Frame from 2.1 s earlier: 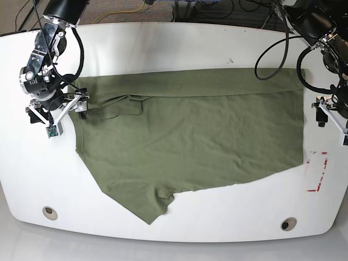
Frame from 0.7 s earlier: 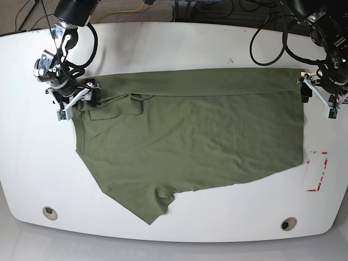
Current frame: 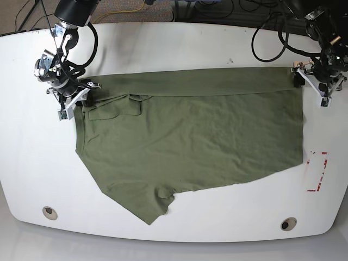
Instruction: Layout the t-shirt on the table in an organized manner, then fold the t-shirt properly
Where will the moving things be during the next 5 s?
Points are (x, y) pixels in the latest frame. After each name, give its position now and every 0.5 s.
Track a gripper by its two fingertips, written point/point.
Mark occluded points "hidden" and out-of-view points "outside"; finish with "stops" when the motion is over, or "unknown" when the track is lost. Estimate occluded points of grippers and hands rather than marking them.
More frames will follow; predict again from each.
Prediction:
olive green t-shirt: (188, 134) (188, 134) (188, 125) (187, 116) (187, 107) stops
robot's left gripper: (317, 93)/(296, 90) (304, 91)/(286, 87) (294, 88)/(293, 88) (300, 74)/(299, 73) (300, 69)/(298, 68) (298, 66)/(296, 66) (314, 73)/(294, 65) (323, 89)/(301, 81) (322, 88)/(300, 79) (314, 67)/(296, 60) (312, 67)/(294, 60)
robot's right gripper: (90, 105)/(83, 105) (90, 105)/(83, 105) (90, 105)/(83, 105) (88, 85)/(81, 86) (85, 61)/(78, 62) (86, 58)/(78, 58) (91, 61)/(69, 62) (85, 70)/(62, 72) (85, 75)/(62, 77) stops

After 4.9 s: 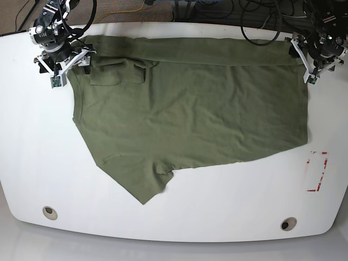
olive green t-shirt: (186, 105) (186, 105) (186, 105) (186, 105) (186, 105) (186, 105) (186, 106) (186, 106) (186, 106) (189, 110) (189, 113)
robot's left gripper: (312, 67)/(294, 60) (309, 68)/(291, 60) (302, 66)/(293, 62) (299, 64)/(298, 64) (299, 64)/(298, 64) (299, 64)/(298, 64) (299, 64)/(298, 64) (304, 64)/(303, 64) (304, 69)/(304, 68) (313, 80)/(312, 80) (314, 88)/(313, 88)
robot's right gripper: (86, 75)/(63, 77) (86, 75)/(63, 77) (87, 71)/(65, 72) (93, 65)/(70, 66) (90, 64)/(76, 65) (91, 62)/(80, 62) (94, 63)/(93, 63) (92, 66)/(91, 66) (92, 68)/(91, 68) (90, 78)/(89, 78) (90, 85)/(89, 85)

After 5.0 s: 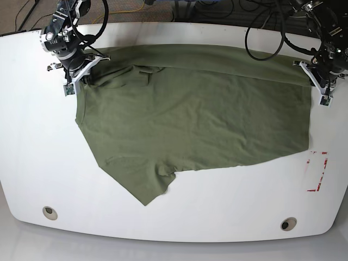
olive green t-shirt: (189, 113) (189, 117) (188, 119) (187, 117) (187, 116) (187, 116) (187, 116) (187, 110) (185, 95) (181, 94) (180, 94)
robot's left gripper: (314, 88)/(313, 88) (321, 101)/(321, 101) (322, 108)/(322, 107) (333, 109)/(317, 106) (342, 112)/(320, 108) (323, 100)/(302, 96) (300, 86)/(297, 86) (300, 77)/(297, 76) (301, 63)/(298, 62) (312, 72)/(299, 68) (336, 109)/(317, 105)
robot's right gripper: (90, 85)/(89, 85) (87, 94)/(87, 94) (85, 103)/(84, 103) (92, 100)/(75, 101) (97, 90)/(72, 93) (100, 84)/(88, 85) (101, 83)/(98, 83) (101, 74)/(98, 75) (95, 59)/(92, 59) (96, 66)/(77, 68) (84, 98)/(61, 100)

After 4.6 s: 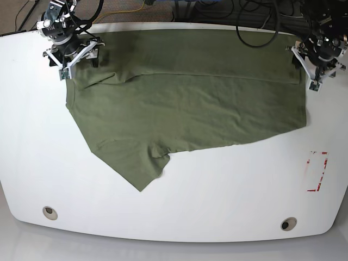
olive green t-shirt: (180, 94) (180, 94) (180, 94) (180, 94) (181, 93) (181, 93) (182, 93) (182, 93) (182, 93) (182, 92) (188, 95)
robot's left gripper: (316, 81)/(299, 76) (340, 119)/(321, 115) (339, 134)/(319, 132) (338, 133)/(319, 131) (338, 128)/(319, 126) (338, 111)/(320, 111) (327, 113)/(311, 115) (318, 122)/(302, 124) (306, 129)/(292, 131) (290, 132)/(290, 132) (304, 141)/(303, 141)
robot's right gripper: (94, 72)/(72, 74) (84, 107)/(60, 109) (84, 137)/(64, 137) (92, 147)/(74, 144) (102, 150)/(85, 147) (113, 151)/(96, 149) (112, 148)/(110, 148) stops

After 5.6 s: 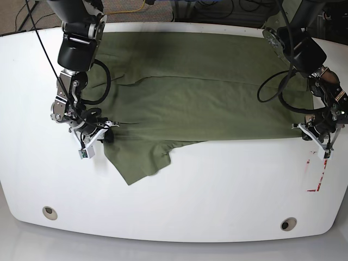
olive green t-shirt: (188, 92) (186, 89) (188, 87) (189, 84) (189, 79) (188, 72) (184, 68) stops
robot's left gripper: (306, 140)/(306, 140) (305, 136)/(305, 136) (305, 139)/(305, 139) (307, 135)/(307, 135) (309, 128)/(308, 128) (312, 117)/(311, 117) (310, 107)/(310, 107) (321, 105)/(306, 100) (335, 115)/(315, 110) (313, 100)/(299, 96) (303, 89)/(299, 89)
robot's right gripper: (110, 142)/(108, 143) (109, 138)/(107, 138) (106, 135)/(104, 135) (101, 131)/(99, 132) (97, 116)/(95, 116) (98, 99)/(96, 100) (99, 87)/(97, 88) (105, 81)/(82, 87) (108, 90)/(84, 96) (112, 92)/(96, 94) (107, 84)/(103, 84)

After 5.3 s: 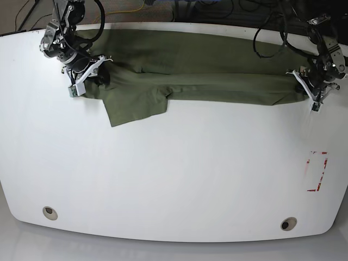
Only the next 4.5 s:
olive green t-shirt: (184, 71) (179, 82) (176, 89) (178, 89) (184, 88) stops
robot's left gripper: (300, 92)/(295, 91) (292, 105)/(288, 103) (291, 108)/(287, 107) (301, 104)/(296, 103) (318, 114)/(303, 111) (321, 117)/(305, 114) stops
robot's right gripper: (105, 85)/(101, 85) (102, 102)/(98, 102) (96, 112)/(88, 113) (94, 122)/(84, 124) (107, 134)/(81, 139) (116, 142)/(91, 144) (135, 136)/(111, 141) (148, 136)/(126, 141) (137, 136)/(136, 136) (137, 142)/(137, 143)

